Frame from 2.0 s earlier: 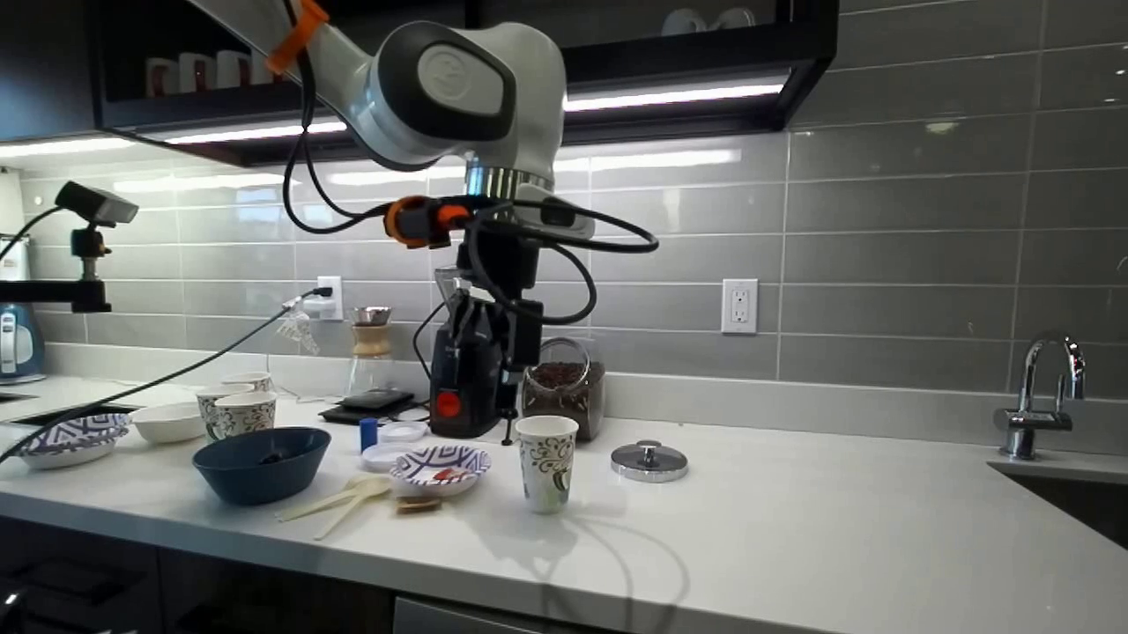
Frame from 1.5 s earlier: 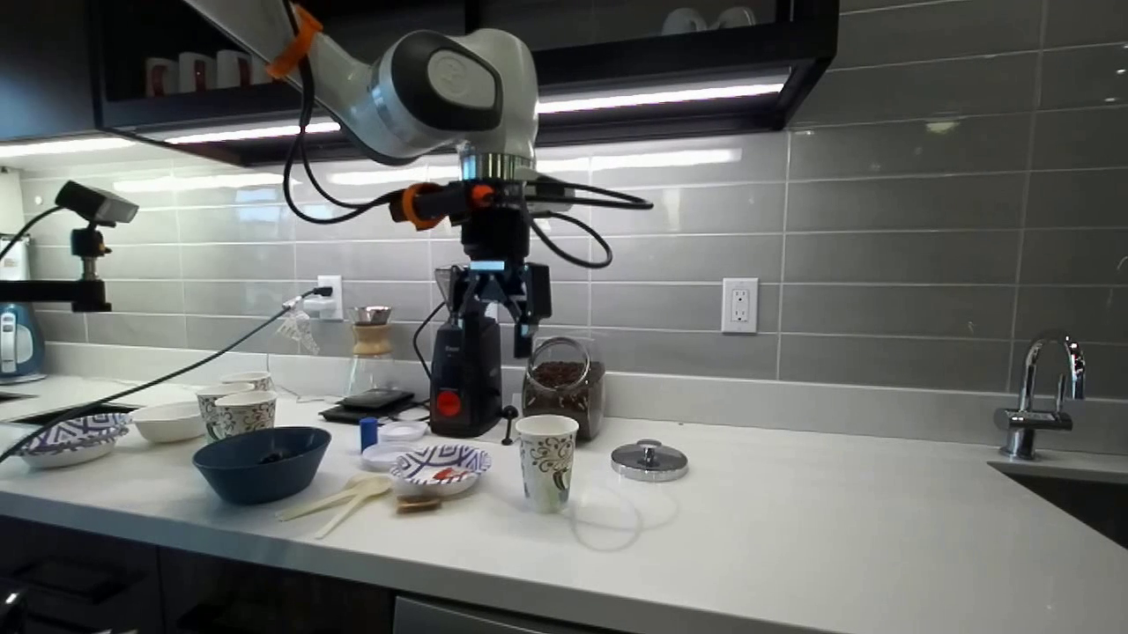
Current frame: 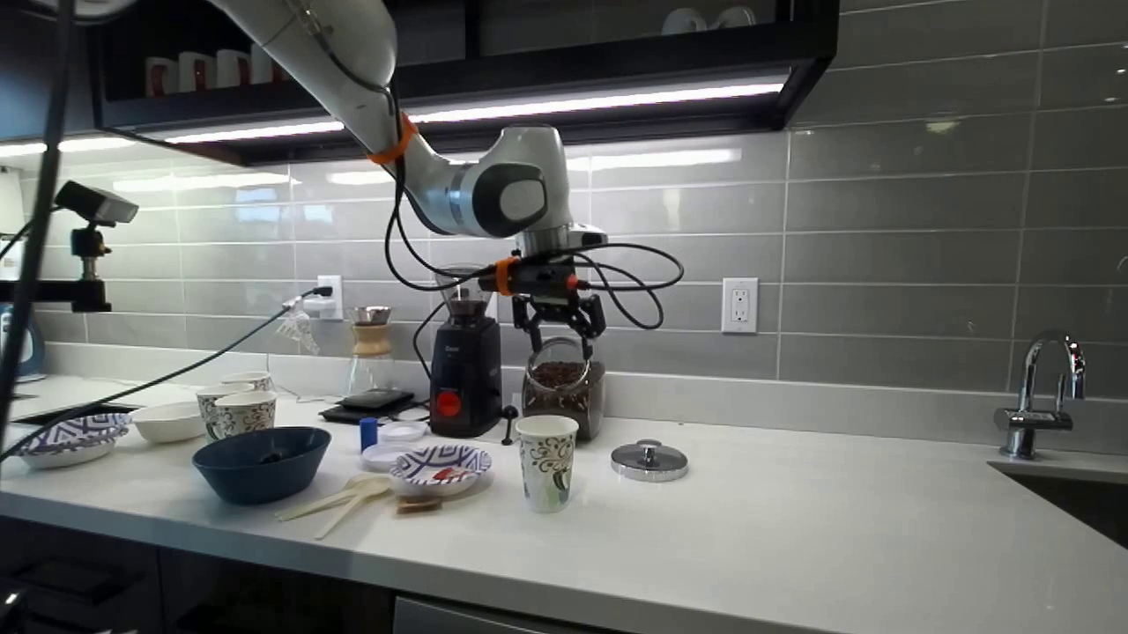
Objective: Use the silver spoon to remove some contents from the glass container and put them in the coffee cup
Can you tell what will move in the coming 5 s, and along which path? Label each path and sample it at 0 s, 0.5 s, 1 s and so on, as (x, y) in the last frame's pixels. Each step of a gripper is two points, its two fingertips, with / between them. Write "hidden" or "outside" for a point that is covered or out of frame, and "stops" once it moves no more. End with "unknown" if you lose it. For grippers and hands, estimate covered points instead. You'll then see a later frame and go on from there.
gripper: (586, 358)/(540, 352) (588, 384)/(553, 366) (583, 398)/(556, 374) (584, 411)/(560, 385) (585, 414)/(562, 388) (581, 414)/(559, 388) (583, 412)/(561, 387) (582, 401)/(560, 376) (574, 398)/(555, 372) (572, 404)/(555, 377) (572, 414)/(557, 385)

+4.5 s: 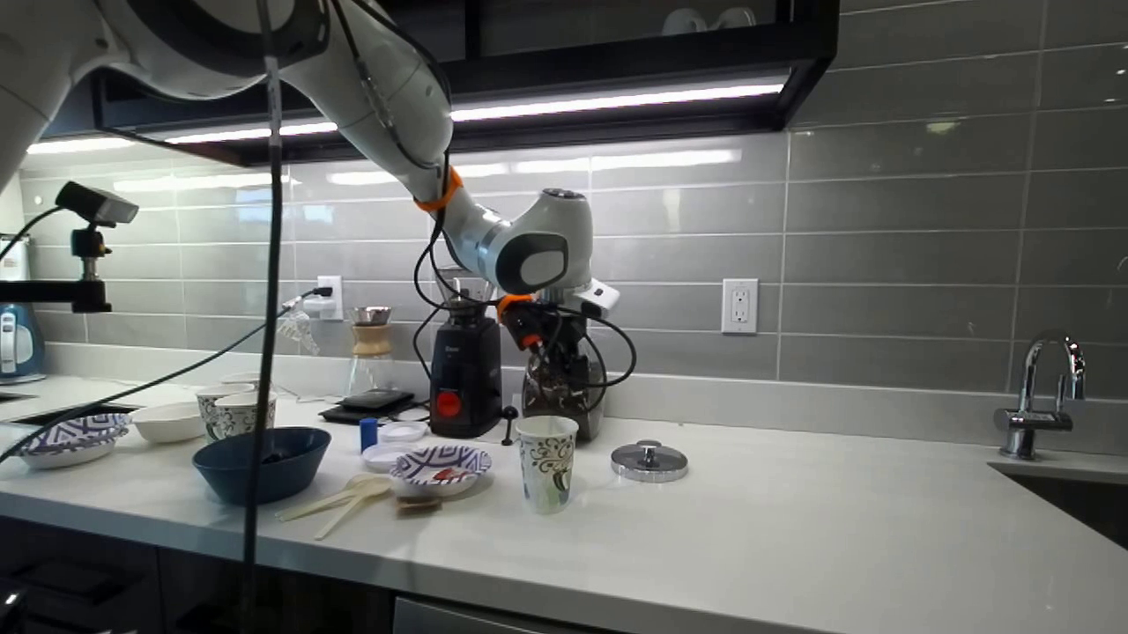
gripper: (573, 403)/(555, 376) (572, 414)/(557, 385) (572, 418)/(558, 388) (570, 419)/(559, 389) (568, 414)/(559, 389) (564, 398)/(560, 388) (563, 393)/(561, 387) (560, 382)/(560, 381) (558, 377)/(557, 375) stops

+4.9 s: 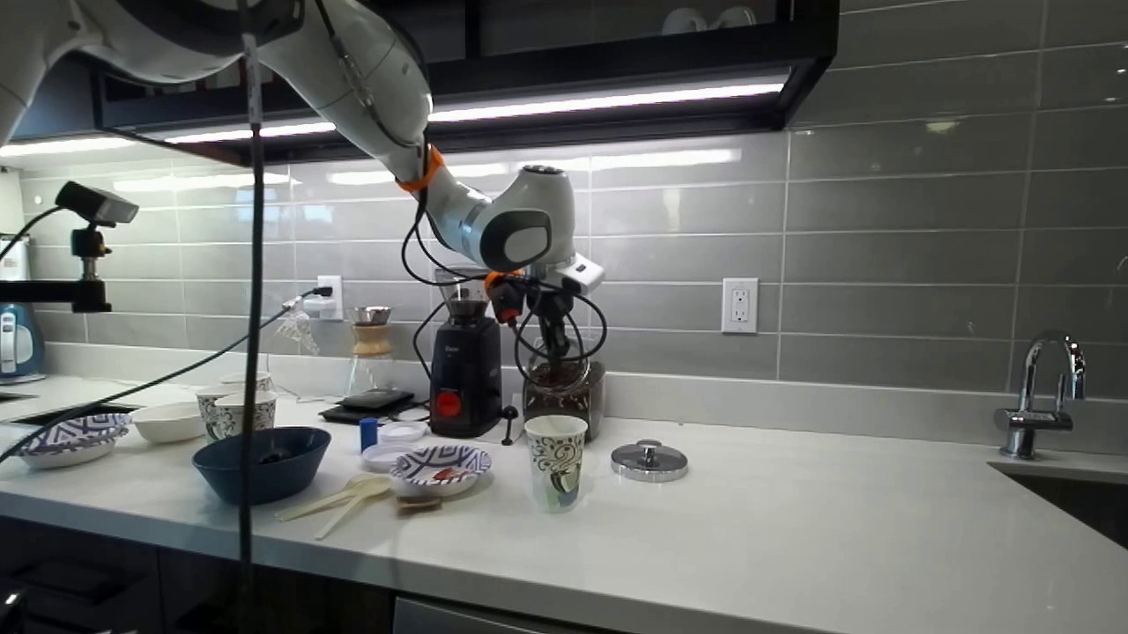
gripper: (555, 369)/(554, 368) (553, 372)/(553, 371) (554, 379)/(554, 378) (553, 385)/(553, 383) (556, 397)/(553, 382) (549, 383)/(541, 348) (548, 383)/(541, 341) (550, 377)/(538, 336) (553, 374)/(533, 332) (552, 382)/(529, 340) (558, 390)/(537, 347)

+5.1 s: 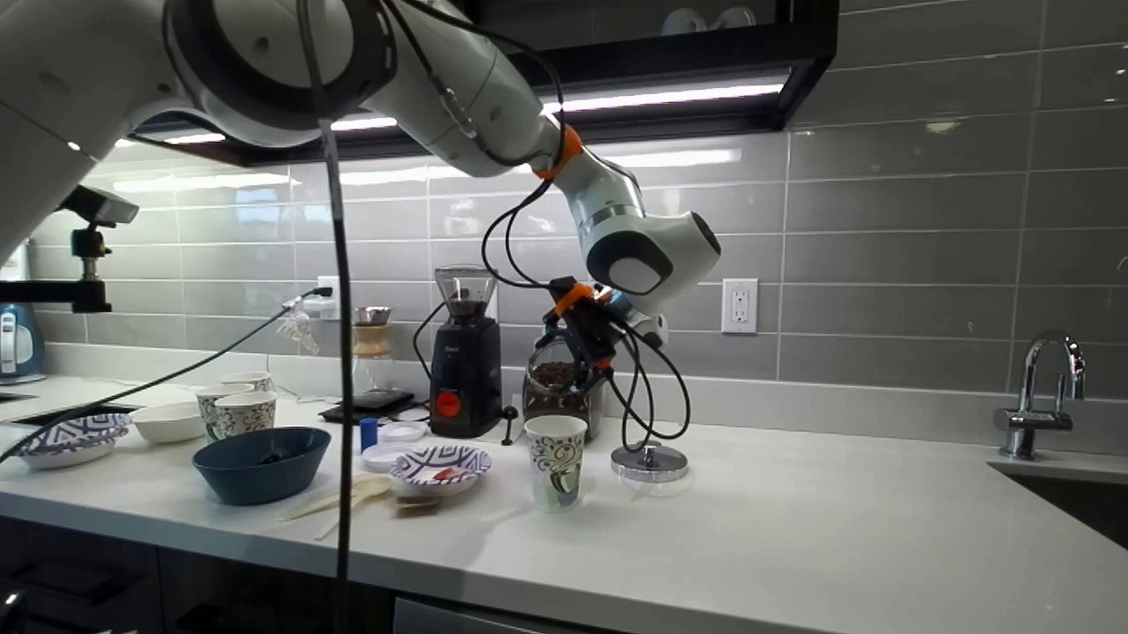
silver spoon: (557, 373) (557, 373) (557, 373) (557, 373) (557, 373) (557, 374) (554, 376) (553, 376) (552, 372) (552, 362) (545, 350)
gripper: (559, 391)/(539, 349) (556, 398)/(543, 363) (554, 396)/(546, 372) (554, 391)/(550, 376) (553, 389)/(551, 382) (551, 387)/(551, 385) (550, 386)/(550, 384) (553, 381)/(552, 379) (551, 371)/(551, 370) (553, 359)/(552, 357) (545, 348)/(545, 346)

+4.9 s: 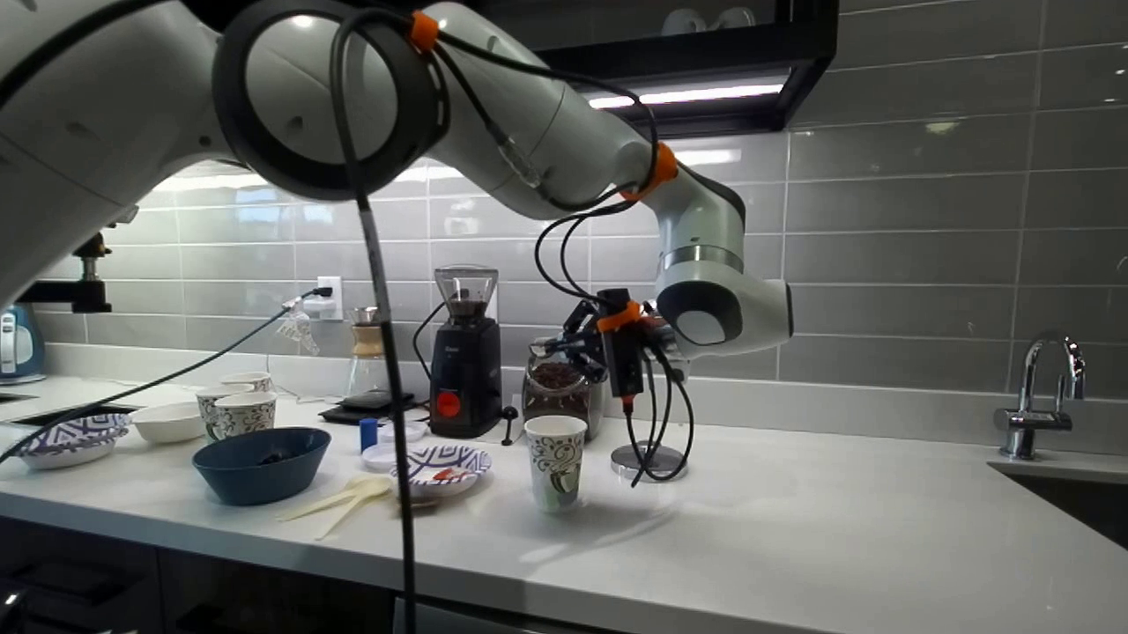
silver spoon: (546, 350) (533, 350) (532, 367) (539, 391) (548, 407) (553, 412) (552, 413) (550, 414) (547, 417) (553, 416) (550, 409)
gripper: (547, 349)/(547, 347) (533, 347)/(533, 345) (525, 354)/(524, 352) (534, 383)/(533, 381) (539, 394)/(538, 392) (542, 395)/(541, 393) (546, 399)/(545, 398) (539, 397)/(538, 395) (533, 399)/(532, 398) (541, 395)/(540, 395) (534, 387)/(532, 387)

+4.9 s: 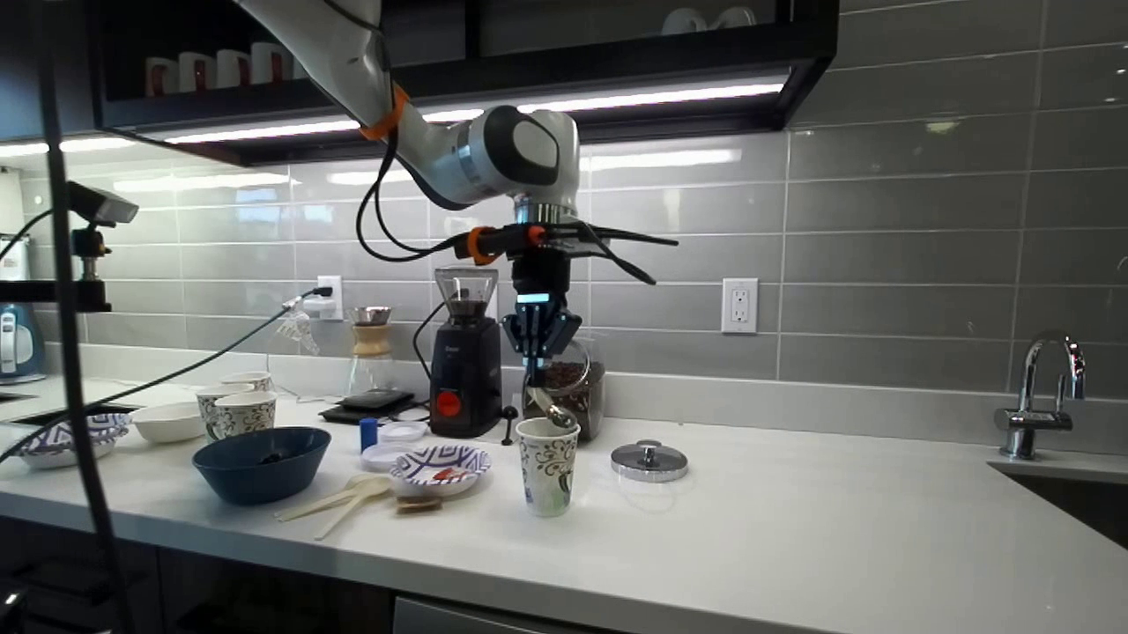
silver spoon: (552, 409) (546, 408) (557, 401) (555, 381) (554, 361) (553, 348) (551, 344) (550, 351) (553, 361) (551, 372) (546, 375)
gripper: (536, 387)/(535, 387) (525, 383)/(524, 383) (535, 377)/(533, 377) (516, 363)/(515, 363) (524, 320)/(523, 320) (534, 335)/(533, 334) (535, 325)/(535, 323) (542, 341)/(542, 339) (547, 352)/(546, 351) (549, 374)/(549, 372) (552, 379)/(551, 378)

